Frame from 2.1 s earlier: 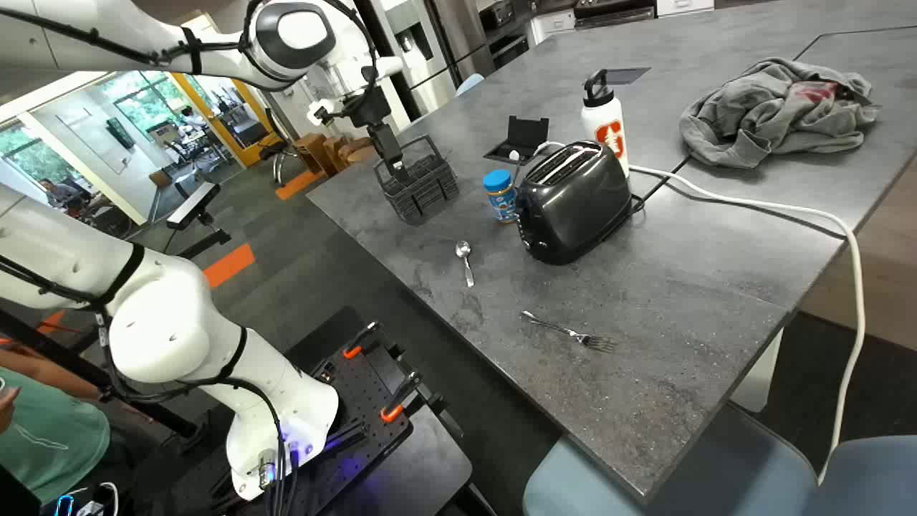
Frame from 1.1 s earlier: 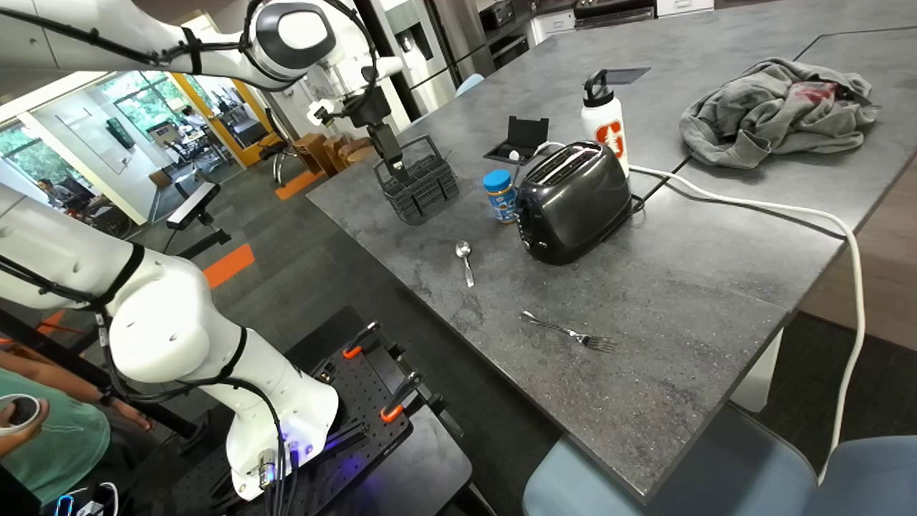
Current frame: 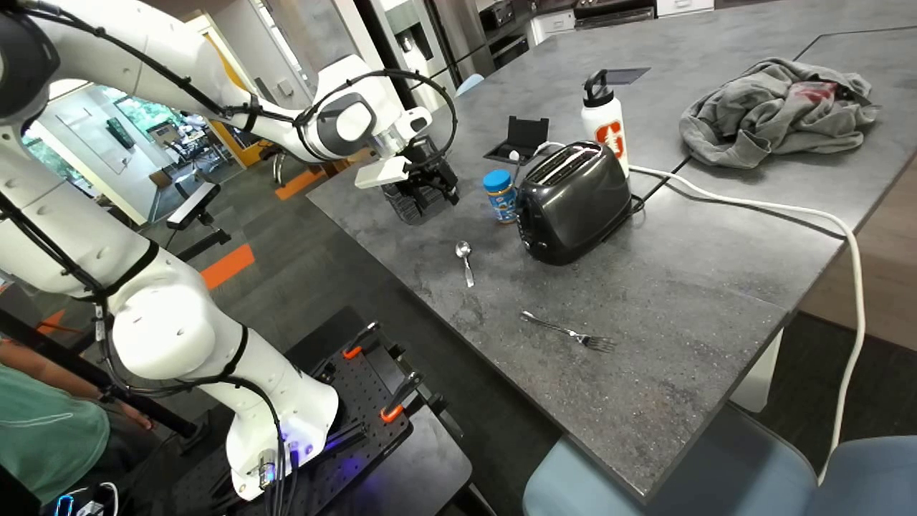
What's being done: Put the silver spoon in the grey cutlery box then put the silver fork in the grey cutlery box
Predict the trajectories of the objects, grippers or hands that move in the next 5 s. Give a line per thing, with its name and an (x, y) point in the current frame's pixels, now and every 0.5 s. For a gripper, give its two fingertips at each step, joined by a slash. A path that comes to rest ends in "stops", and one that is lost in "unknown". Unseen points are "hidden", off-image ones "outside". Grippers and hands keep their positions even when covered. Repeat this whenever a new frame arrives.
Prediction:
gripper: (456, 201)/(428, 206) (459, 207)/(430, 219) (462, 224)/(432, 241) (463, 239)/(433, 256) (458, 239)/(428, 256) (460, 243)/(431, 260) (468, 242)/(439, 258) (475, 247)/(446, 262) (479, 250)/(451, 265) (475, 257)/(462, 263) (466, 257)/(463, 258)

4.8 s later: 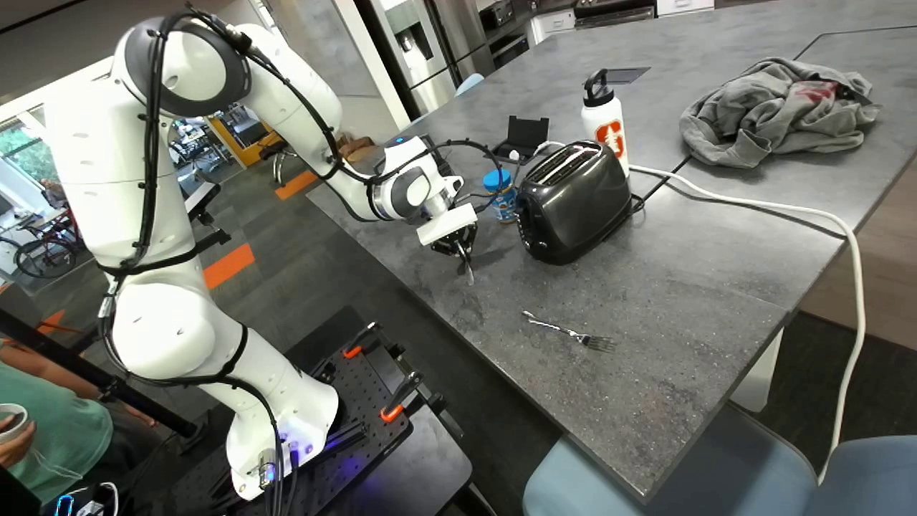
silver spoon: (467, 261) (448, 243) (428, 216) (417, 184) (415, 172) (423, 167) (432, 172) hidden hidden hidden hidden
gripper: (469, 259)/(466, 260) (453, 243)/(450, 244) (430, 212)/(428, 213) (415, 178)/(413, 180) (413, 170)/(411, 172) (410, 150)/(408, 152) (413, 149)/(411, 151) (394, 133)/(392, 135) (389, 136)/(387, 138) (394, 138)/(392, 139) (401, 139)/(399, 140)

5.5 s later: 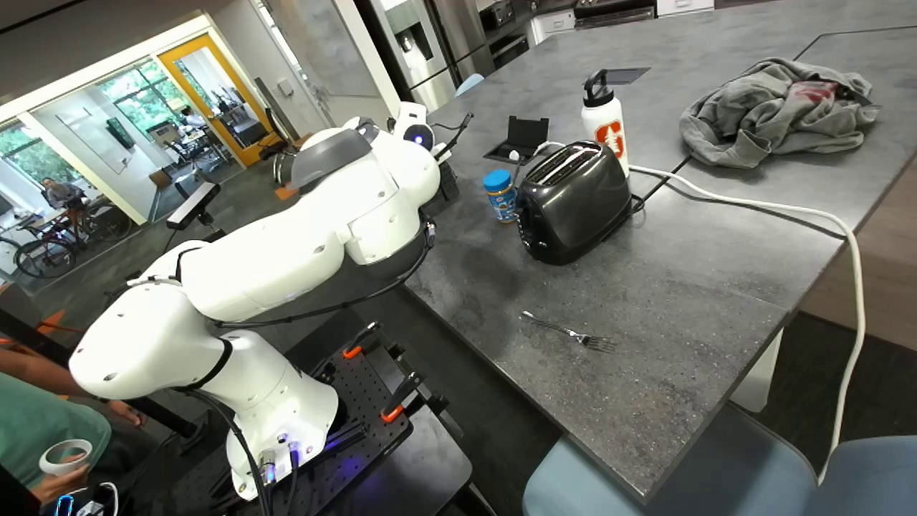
gripper: (403, 140)/(401, 142) (407, 147)/(405, 148) (408, 149)/(406, 151) (413, 151)/(411, 153) (420, 158)/(415, 163) (425, 153)/(409, 167) (420, 136)/(402, 157) (404, 121)/(384, 143) (408, 112)/(385, 131) (404, 105)/(377, 121) (393, 120)/(366, 134)

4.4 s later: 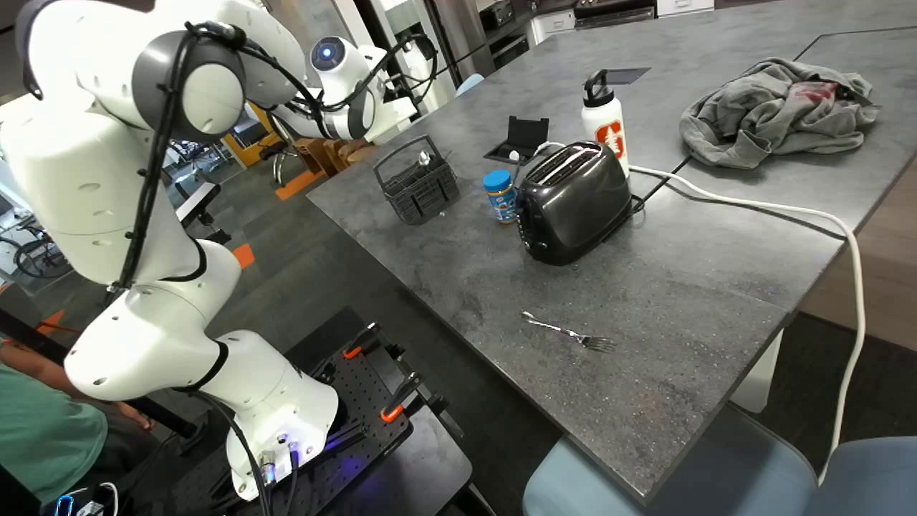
gripper: (407, 104)/(381, 122) (392, 118)/(365, 133) (404, 122)/(377, 136) (436, 132)/(411, 146) (444, 142)/(420, 158) (471, 157)/(449, 171) (478, 194)/(461, 202) (477, 202)/(464, 205) (481, 251)/(476, 236) (473, 269)/(474, 245) (466, 290)/(478, 261)

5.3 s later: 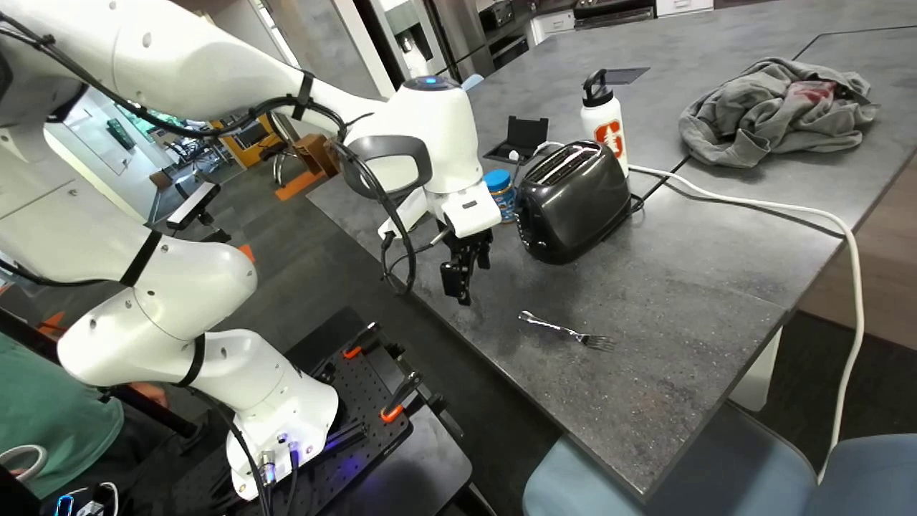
gripper: (468, 303)/(485, 269) (482, 296)/(499, 260) (492, 300)/(515, 264) (520, 316)/(545, 281) (546, 327)/(570, 293) (554, 330)/(579, 296) (547, 340)/(574, 306) (545, 336)/(570, 302) (545, 338)/(570, 304) (550, 340)/(569, 313) (560, 333)/(565, 326)

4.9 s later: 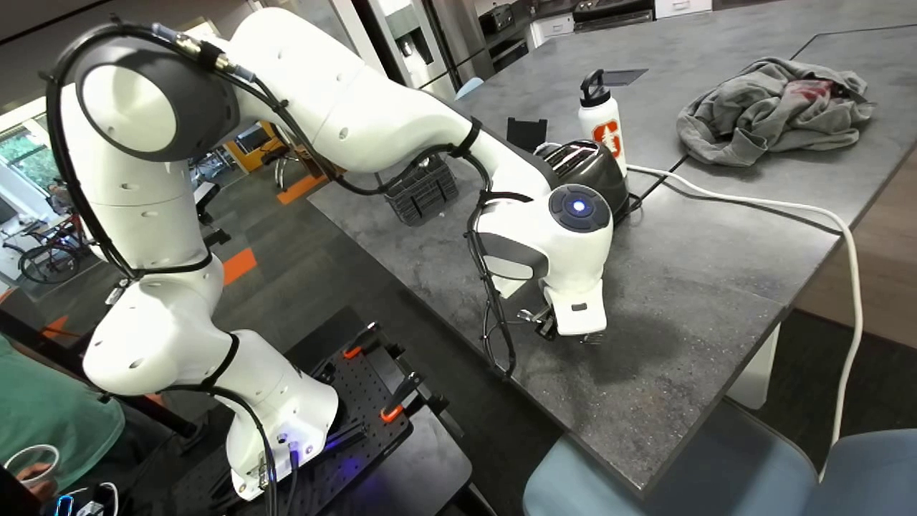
silver fork: (560, 328) (568, 319) (572, 294) (527, 247) (467, 202) (447, 199) (425, 170) (394, 140) (384, 133) (370, 136) (360, 136)
gripper: (558, 335)/(566, 324) (569, 326)/(570, 324) (572, 299)/(574, 296) (533, 248)/(533, 245) (469, 202)/(468, 200) (446, 201)/(444, 200) (432, 175)/(431, 174) (395, 138)/(393, 138) (386, 131)/(383, 132) (372, 133)/(369, 134) (359, 136)/(357, 137)

